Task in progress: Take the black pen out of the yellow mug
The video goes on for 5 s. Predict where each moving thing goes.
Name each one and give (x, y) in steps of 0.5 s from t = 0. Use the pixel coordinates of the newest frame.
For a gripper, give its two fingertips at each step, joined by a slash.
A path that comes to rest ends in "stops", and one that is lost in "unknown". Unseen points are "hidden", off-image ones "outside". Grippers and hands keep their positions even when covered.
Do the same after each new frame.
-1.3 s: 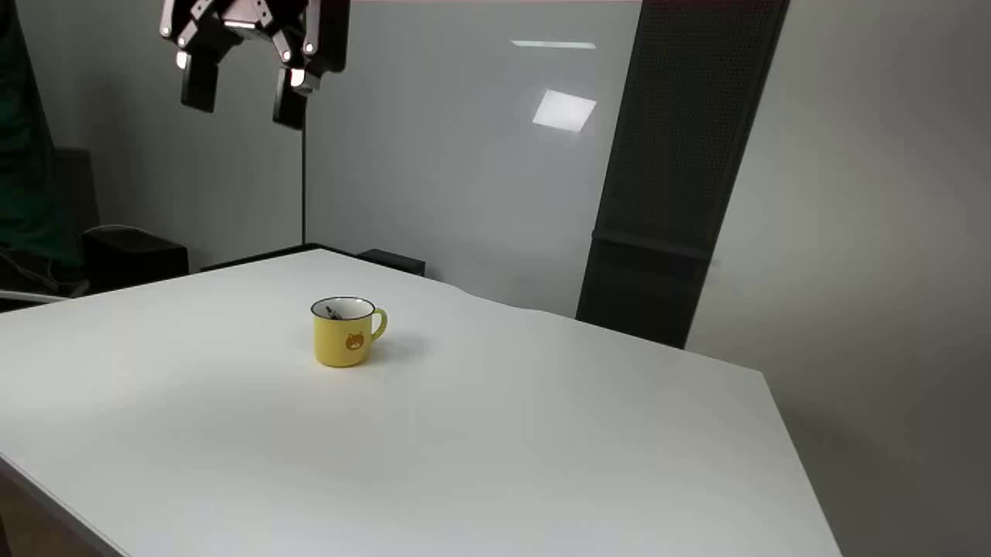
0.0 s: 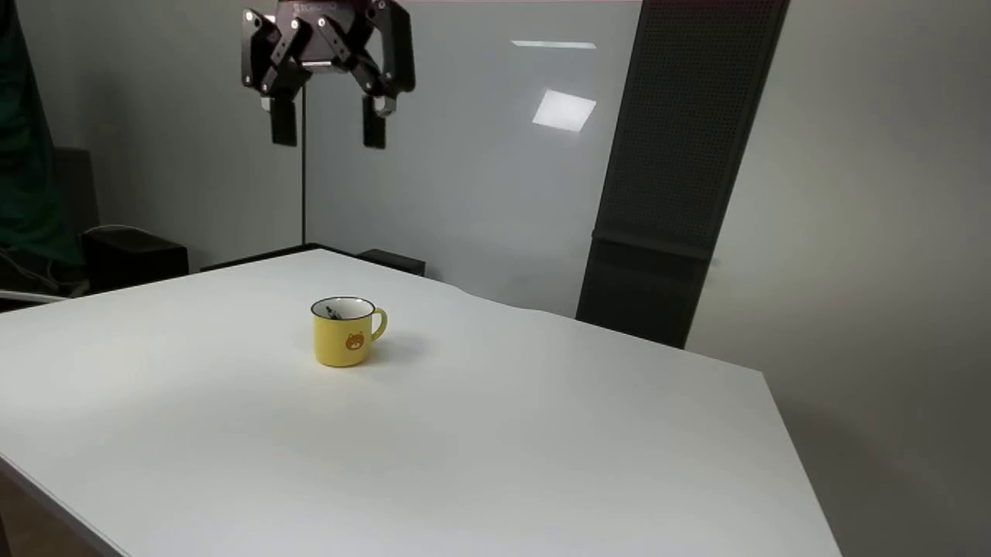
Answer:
black pen: (342, 328) (342, 328) (342, 328) (342, 328) (342, 328) (342, 328) (342, 328) (342, 329) (342, 305) (347, 261) (372, 242)
robot gripper: (285, 144)/(375, 147) (297, 174)/(379, 177) (309, 204)/(384, 207) (320, 235)/(388, 238) (311, 273)/(377, 275) (308, 298)/(362, 300) (311, 308)/(343, 310) (315, 315)/(328, 317) (321, 294)/(329, 295) (326, 254)/(334, 254) (349, 239)/(356, 238)

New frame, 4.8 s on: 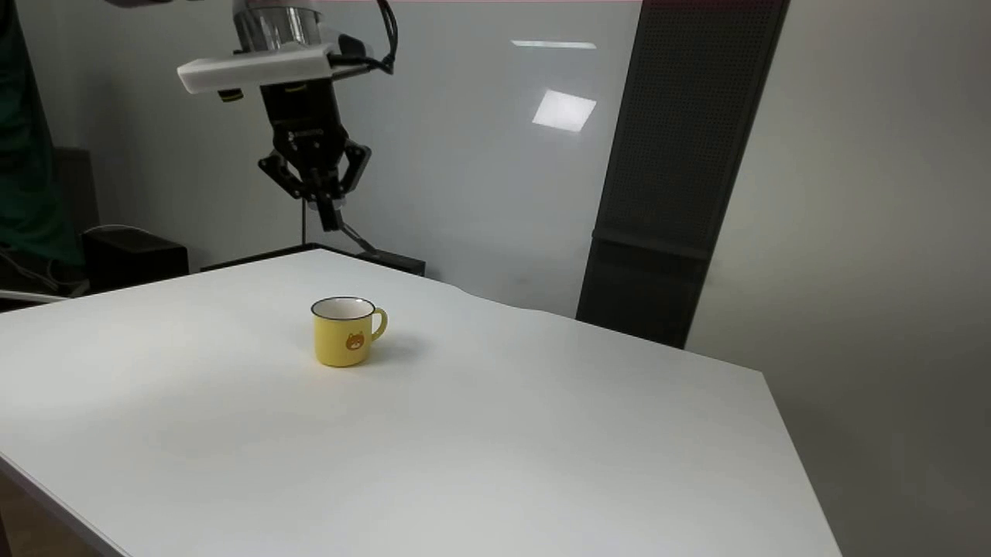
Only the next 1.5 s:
black pen: (353, 237) (401, 250) (414, 280) (425, 311)
robot gripper: (328, 231)/(336, 229) (380, 252)/(387, 251) (398, 286)/(404, 285) (413, 320)/(420, 321)

